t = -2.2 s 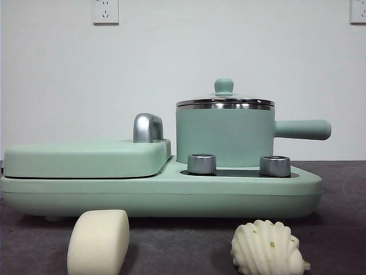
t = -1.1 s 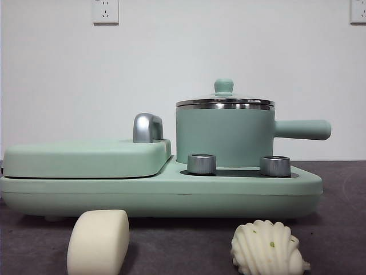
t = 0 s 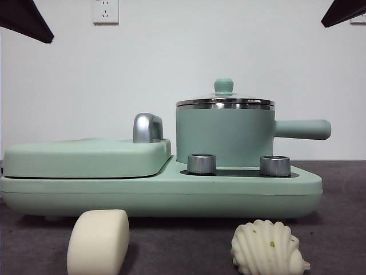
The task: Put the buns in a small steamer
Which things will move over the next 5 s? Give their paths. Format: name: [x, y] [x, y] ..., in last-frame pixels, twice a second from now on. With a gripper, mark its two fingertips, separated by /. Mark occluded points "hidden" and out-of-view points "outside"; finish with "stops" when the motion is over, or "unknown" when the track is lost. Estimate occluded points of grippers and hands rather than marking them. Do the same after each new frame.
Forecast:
glass lid with green knob: [225, 96] [225, 96] [225, 96] [225, 96] [225, 96] [225, 96] [225, 96] [218, 68] [168, 39] [94, 38] [59, 34]
left gripper: [53, 38]/[50, 42] [92, 24]/[78, 32] [157, 24]/[140, 33] [209, 48]/[190, 56] [238, 78]/[218, 84] [239, 89]/[214, 92] [237, 88]/[224, 91] [230, 57]/[217, 60] [181, 18]/[168, 22] [109, 16]/[95, 20] [76, 13]/[61, 16]
right gripper: [322, 22]/[325, 26] [315, 29]/[337, 27] [308, 16]/[334, 17] [303, 6]/[332, 9] [303, 6]/[332, 9] [303, 6]/[332, 9] [303, 7]/[332, 11] [305, 11]/[334, 15] [298, 7]/[326, 15] [244, 1]/[266, 8] [148, 67]/[175, 73]

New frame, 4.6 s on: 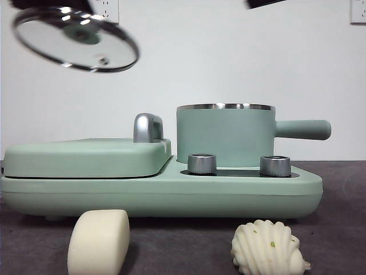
glass lid with green knob: [77, 39] [55, 32] [55, 32] [52, 33] stops
smooth white bun: [98, 245] [98, 245] [98, 245] [98, 245] [96, 245] [116, 131] [195, 38] [225, 55] [222, 113] hidden hidden
left gripper: [93, 17]/[79, 21] [71, 11]/[56, 15] [71, 11]/[56, 15] [68, 13]/[53, 16] stops
right gripper: [229, 0]/[249, 6] [125, 87]/[155, 93] [77, 204]/[119, 191] [70, 252]/[117, 231] [81, 260]/[114, 240] [102, 133]/[138, 137] [183, 28]/[217, 44] [214, 49]/[241, 58] [209, 111]/[228, 115] [199, 114]/[222, 116] [191, 40]/[220, 48]

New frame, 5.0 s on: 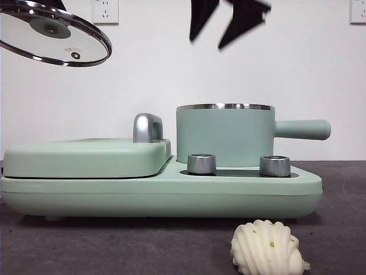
ridged scallion bun: [268, 250] [268, 250] [268, 250] [268, 250] [267, 250] [267, 246] [248, 81] [235, 66] hidden hidden hidden
right gripper: [191, 41]/[220, 49] [195, 21]/[225, 33] [222, 47]/[251, 61] [248, 151]/[275, 147] [256, 239]/[276, 221] [260, 248]/[275, 232] [241, 71]/[265, 74] [227, 55]/[251, 60] [223, 107]/[242, 110] [215, 57]/[243, 63] [239, 40]/[274, 49]

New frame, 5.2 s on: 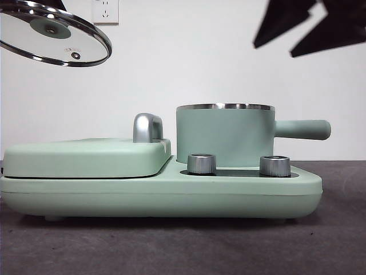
glass lid with green knob: [50, 33] [81, 38] [160, 55] [200, 74] [219, 75] [221, 85] [223, 92] [224, 95] stops
left gripper: [67, 13]/[52, 16] [99, 18]/[85, 21] [173, 37]/[160, 41] [212, 60]/[199, 64] [231, 64]/[218, 68] [233, 76]/[220, 79] [235, 84]/[222, 87] [236, 88]/[224, 91] [237, 89]/[225, 92] [237, 85]/[217, 90] [211, 55]/[184, 67]
right gripper: [256, 46]/[292, 55] [321, 29]/[358, 42] [336, 3]/[365, 15] [336, 6]/[365, 18] [338, 10]/[365, 22] [337, 13]/[365, 25] [336, 17]/[365, 29] [335, 19]/[365, 32] stops

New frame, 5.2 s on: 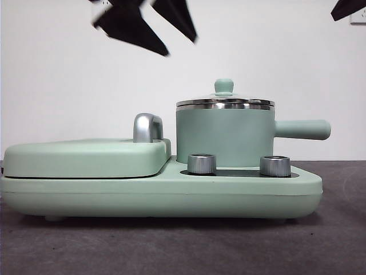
left gripper: [196, 40]/[169, 54] [125, 33]/[97, 52] [68, 58]/[38, 78] [43, 67]/[25, 81] [32, 71]/[28, 77] outside outside outside outside outside outside
right gripper: [333, 18]/[365, 33] [307, 39]/[342, 56] [270, 60]/[303, 77] [274, 61]/[295, 73] [279, 59]/[284, 64] [277, 56]/[282, 61] [277, 56]/[282, 61] [277, 56]/[282, 61] [277, 56]/[282, 61] [299, 58]/[304, 64] outside

